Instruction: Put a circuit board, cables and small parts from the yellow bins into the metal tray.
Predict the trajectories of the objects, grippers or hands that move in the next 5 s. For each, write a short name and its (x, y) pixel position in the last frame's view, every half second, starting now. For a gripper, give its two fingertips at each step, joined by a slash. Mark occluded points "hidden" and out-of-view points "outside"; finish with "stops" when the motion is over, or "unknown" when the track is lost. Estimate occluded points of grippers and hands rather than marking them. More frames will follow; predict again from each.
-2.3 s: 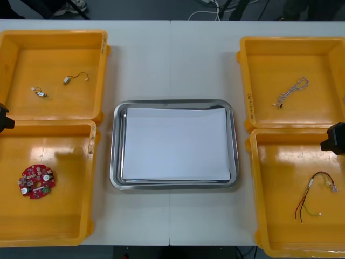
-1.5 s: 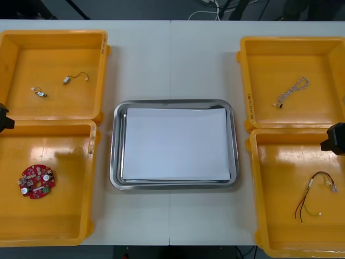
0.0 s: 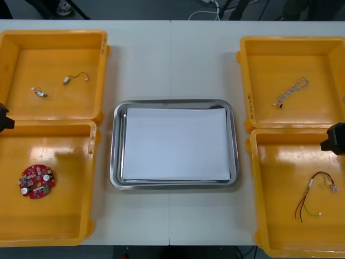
robot's left gripper: (13, 125)/outside (13, 125)/outside (13, 125)/outside (13, 125)/outside (13, 125)/outside (18, 139)/outside (19, 139)/outside (28, 144)/(8, 150) (37, 161)/(17, 170) (39, 184)/(19, 193) (46, 186)/(26, 195)
robot's right gripper: (322, 148)/(342, 149) (322, 148)/(342, 149) (322, 148)/(342, 149) (322, 148)/(342, 149) (322, 148)/(342, 149) (322, 144)/(342, 145) (323, 140)/(343, 141) (319, 153)/(339, 155) (318, 169)/(338, 173) (305, 179)/(323, 186) (308, 179)/(326, 189)

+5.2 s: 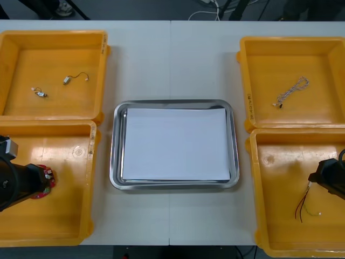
red round circuit board: (37, 181) (37, 181) (37, 181) (37, 181) (37, 181) (38, 181) (38, 181) (28, 189) (28, 161) (40, 140) (71, 128)
red, black and yellow wire harness: (315, 193) (315, 193) (315, 193) (315, 193) (315, 193) (313, 192) (312, 191) (312, 181) (331, 176) (341, 167) (338, 149)
robot's left gripper: (49, 184)/(30, 192) (55, 183)/(37, 191) (57, 185)/(39, 193) (56, 184)/(39, 193) (56, 185)/(39, 193) (51, 189)/(50, 189) (51, 189)/(50, 190) (38, 199)/(37, 199) (34, 172)/(32, 172) (45, 147)/(43, 147) (72, 133)/(71, 134)
robot's right gripper: (310, 179)/(327, 190) (301, 185)/(318, 196) (298, 182)/(313, 193) (297, 179)/(312, 190) (299, 178)/(314, 189) (306, 183)/(307, 184) (304, 182)/(304, 182) (308, 175)/(308, 175) (329, 167)/(329, 168) outside outside

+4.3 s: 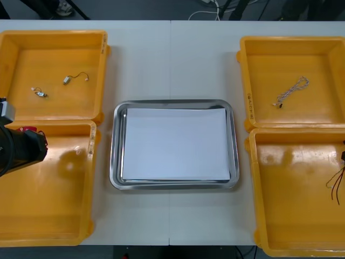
red round circuit board: (28, 145) (59, 133) (89, 121) (107, 130) (122, 145) hidden hidden hidden hidden hidden (140, 159)
red, black and yellow wire harness: (342, 174) (339, 156) (337, 138) (321, 134) (303, 133) (285, 132) (278, 132) (272, 132) (268, 133) (268, 134) (264, 135)
robot's left gripper: (40, 156)/(39, 157) (58, 135)/(57, 135) (96, 132)/(94, 133) (120, 147)/(119, 147) (125, 161)/(124, 161) (139, 164)/(138, 164) (146, 167)/(145, 167) (146, 169)/(145, 169) (155, 168)/(138, 168) (150, 168)/(132, 169) (138, 148)/(118, 152)
robot's right gripper: (342, 159)/(343, 159) outside (334, 126)/(335, 126) (311, 117)/(311, 117) (295, 127)/(295, 127) (273, 131)/(273, 131) (268, 130)/(268, 129) (260, 132)/(261, 132) (257, 134)/(258, 133) (257, 135)/(258, 135) (255, 136)/(255, 136)

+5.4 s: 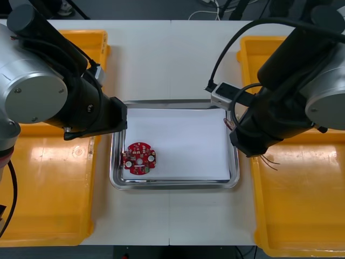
red, black and yellow wire harness: (250, 137) (226, 137) (213, 152) hidden hidden hidden hidden hidden (204, 162) stops
robot's left gripper: (126, 125)/(107, 129) (97, 111)/(78, 116) (57, 101)/(38, 106) (42, 100)/(22, 101) (43, 92)/(24, 94) (44, 86)/(27, 88) (45, 89)/(29, 91) (48, 91)/(33, 94) (51, 94)/(35, 97) (45, 95)/(41, 96) (43, 100)/(40, 100)
robot's right gripper: (239, 138)/(239, 138) (217, 140)/(217, 140) (208, 151)/(208, 151) (204, 158)/(204, 158) (196, 159)/(196, 158) (197, 168)/(197, 167) (197, 166)/(197, 161) (197, 169)/(197, 151) (206, 152)/(210, 134) (220, 119)/(228, 103) (249, 90)/(261, 75)

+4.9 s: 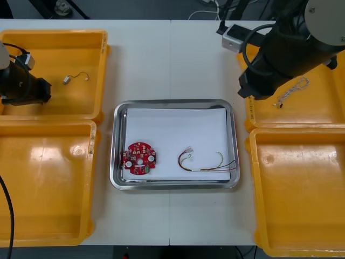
small silver motor with short curled wire: hidden hidden (22, 89) hidden hidden hidden (131, 124) (135, 125) (136, 127) stops
robot's left gripper: (45, 100)/(42, 101) (33, 94)/(29, 94) (30, 87)/(26, 86) (63, 88)/(59, 88) (102, 110)/(99, 111) (123, 124)/(119, 124) (137, 123)/(133, 124) (138, 124)/(135, 125) (145, 123)/(128, 126) (142, 120)/(125, 123) (122, 106)/(104, 108)
robot's right gripper: (240, 94)/(251, 79) (284, 69)/(300, 59) (313, 70)/(333, 65) (326, 73)/outside (317, 72)/(338, 71) (314, 70)/(334, 74) (304, 68)/(322, 76) (303, 68)/(319, 78) (293, 73)/(306, 84) (282, 77)/(293, 88) (284, 77)/(294, 88)

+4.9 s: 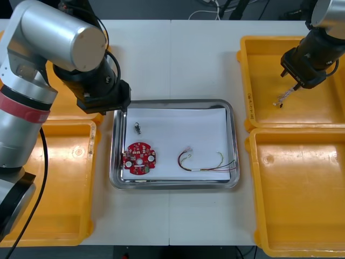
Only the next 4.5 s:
twisted white cable bundle: (292, 92) (292, 92) (292, 92) (292, 92) (290, 91) (291, 83) (296, 81) (302, 80) (301, 81) (273, 88)
robot's left gripper: (125, 109)/(107, 112) (98, 91)/(79, 94) (73, 92)/(55, 92) (69, 86)/(52, 87) (68, 83)/(52, 81) (66, 79)/(51, 78) (71, 81)/(56, 79) (74, 81)/(59, 80) (68, 80)/(65, 80) (65, 87)/(62, 87)
robot's right gripper: (283, 77)/(294, 89) (284, 77)/(294, 88) (284, 87)/(295, 98) (280, 91)/(290, 102) (282, 96)/(284, 97) (286, 91)/(286, 91) (301, 78)/(301, 78) (311, 78)/(311, 78) (300, 82)/(301, 82) (270, 90)/(271, 90)

